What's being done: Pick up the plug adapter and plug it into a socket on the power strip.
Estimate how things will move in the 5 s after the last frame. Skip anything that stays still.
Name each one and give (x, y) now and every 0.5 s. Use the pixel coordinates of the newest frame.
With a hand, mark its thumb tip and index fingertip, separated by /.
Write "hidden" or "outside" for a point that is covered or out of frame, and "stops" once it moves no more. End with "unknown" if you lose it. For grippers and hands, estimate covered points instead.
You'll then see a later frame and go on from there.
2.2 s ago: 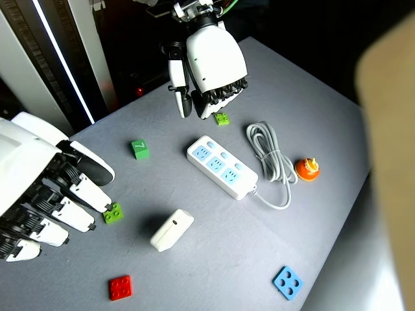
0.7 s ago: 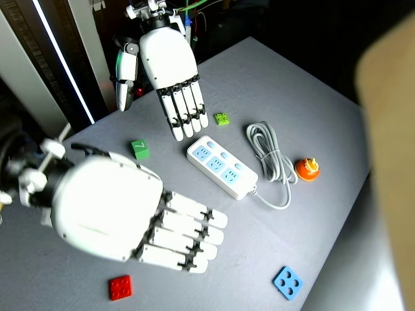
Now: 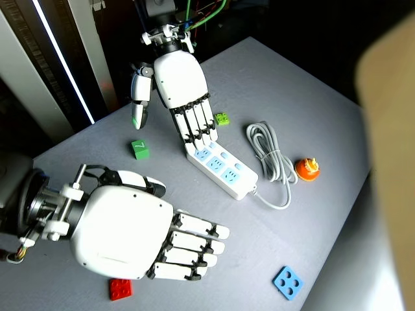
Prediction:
left robot hand: (163, 190)/(228, 233) (158, 201)/(216, 238) (163, 209)/(219, 247) (167, 211)/(222, 246) (168, 218)/(212, 245) (170, 220)/(197, 234) (173, 219)/(198, 233) (180, 202)/(205, 214) (188, 181)/(212, 190) (196, 160)/(218, 166) (212, 158)/(233, 167)
right robot hand: (138, 128)/(192, 154) (141, 128)/(190, 155) (135, 122)/(181, 152) (147, 131)/(194, 159) stops

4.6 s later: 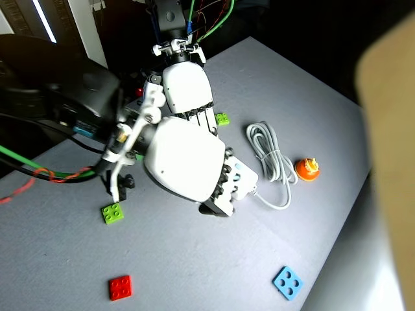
left robot hand: (200, 158)/(222, 165) (214, 158)/(236, 168) (226, 160)/(247, 170) (226, 159)/(248, 169) (227, 157)/(249, 168) (229, 156)/(250, 167) (231, 155)/(252, 166) (229, 158)/(251, 169) stops

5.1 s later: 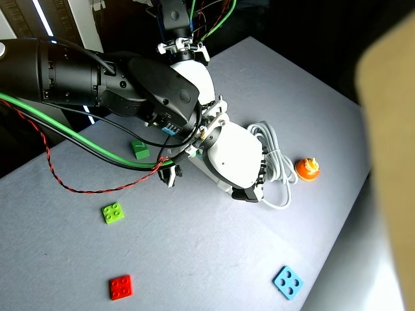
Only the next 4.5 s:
left robot hand: (228, 157)/(250, 168) (228, 158)/(249, 168) (228, 158)/(249, 169) (226, 158)/(250, 169) (223, 157)/(252, 167) (218, 157)/(259, 170) (213, 159)/(271, 178) (164, 147)/(218, 187) (130, 142)/(179, 183) (123, 146)/(169, 168)
right robot hand: (148, 126)/(194, 158) (148, 126)/(194, 158) (147, 125)/(194, 158) (147, 124)/(194, 157) (147, 123)/(194, 157) (149, 123)/(195, 155) (154, 122)/(196, 152) (172, 123)/(216, 150) (195, 122)/(232, 138) (213, 119)/(237, 123)

